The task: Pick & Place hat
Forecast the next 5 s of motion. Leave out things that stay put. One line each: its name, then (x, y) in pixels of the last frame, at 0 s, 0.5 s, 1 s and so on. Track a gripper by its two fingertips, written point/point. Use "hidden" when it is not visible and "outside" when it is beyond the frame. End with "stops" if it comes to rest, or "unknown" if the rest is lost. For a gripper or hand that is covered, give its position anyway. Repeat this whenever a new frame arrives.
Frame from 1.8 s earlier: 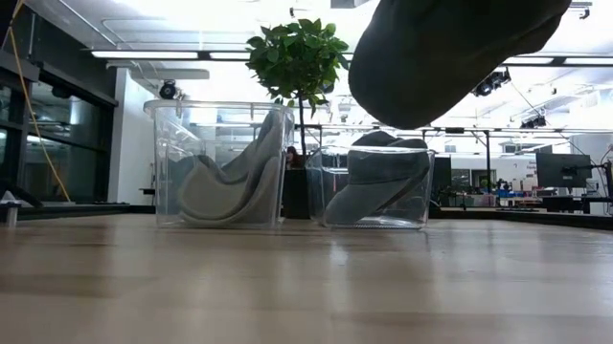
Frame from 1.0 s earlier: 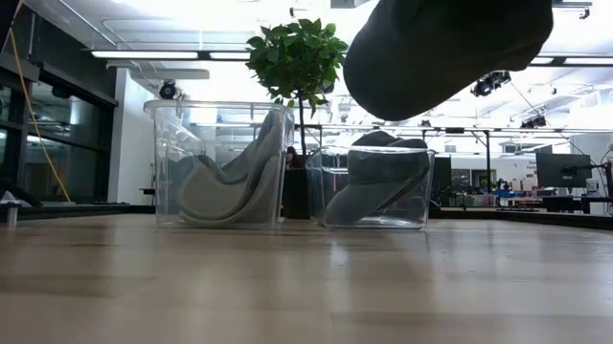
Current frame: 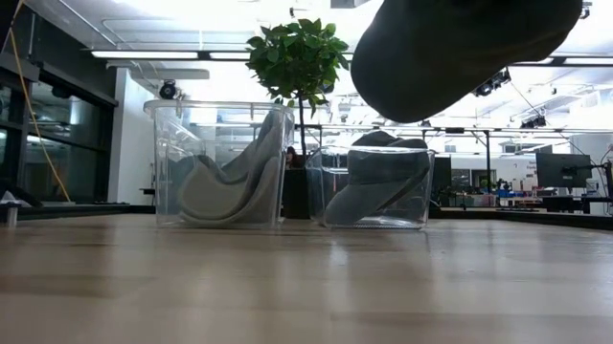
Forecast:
dark gray baseball cap: (465, 36) (482, 38) (497, 38) (493, 26) (450, 9) (410, 13) (393, 50) (381, 83) (370, 117) (362, 139) (364, 145)
robot's left gripper: outside outside outside outside outside outside outside outside (146, 1)/outside outside (141, 0)/outside
robot's right gripper: (465, 3)/(465, 4) outside outside outside outside outside (367, 30)/(367, 30) (347, 73)/(348, 73) (337, 97)/(337, 97) (335, 106)/(335, 106) (335, 121)/(335, 121)

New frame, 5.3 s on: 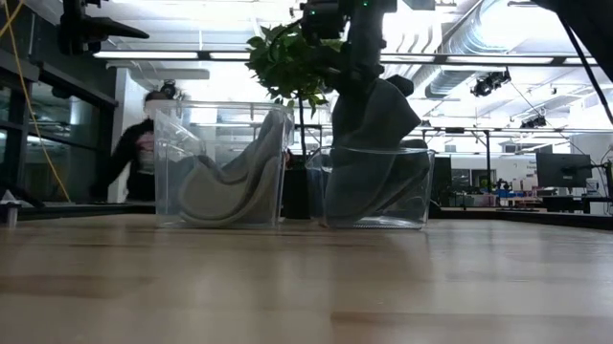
dark gray baseball cap: (369, 148) (369, 148) (369, 149) (370, 149) (371, 154) (373, 159) stops
robot's left gripper: (141, 1)/outside (139, 2)/outside (139, 4)/outside (139, 4)/outside (136, 9)/outside (134, 14)/outside (134, 13)/outside (127, 17)/outside (121, 29)/outside (120, 9)/outside (125, 42)/outside
robot's right gripper: (355, 129)/(356, 129) (351, 127)/(362, 130) (357, 91)/(374, 98) (356, 77)/(357, 78) (369, 117)/(369, 117) (389, 151)/(389, 151) (385, 137)/(385, 137) (400, 53)/(400, 53) (432, 2)/(432, 2) outside outside

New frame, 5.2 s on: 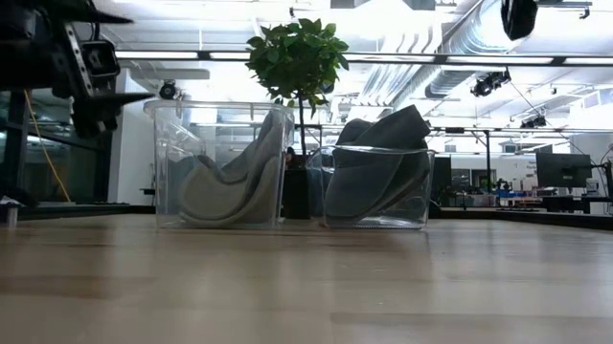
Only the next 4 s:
robot's left gripper: (137, 67)/outside (147, 84)/(136, 19) (150, 86)/(142, 23) (150, 87)/(141, 24) (151, 90)/(137, 29) stops
robot's right gripper: outside (463, 31)/(463, 31) (458, 41)/(458, 41) (452, 99)/(452, 99) (458, 141)/(458, 141) stops

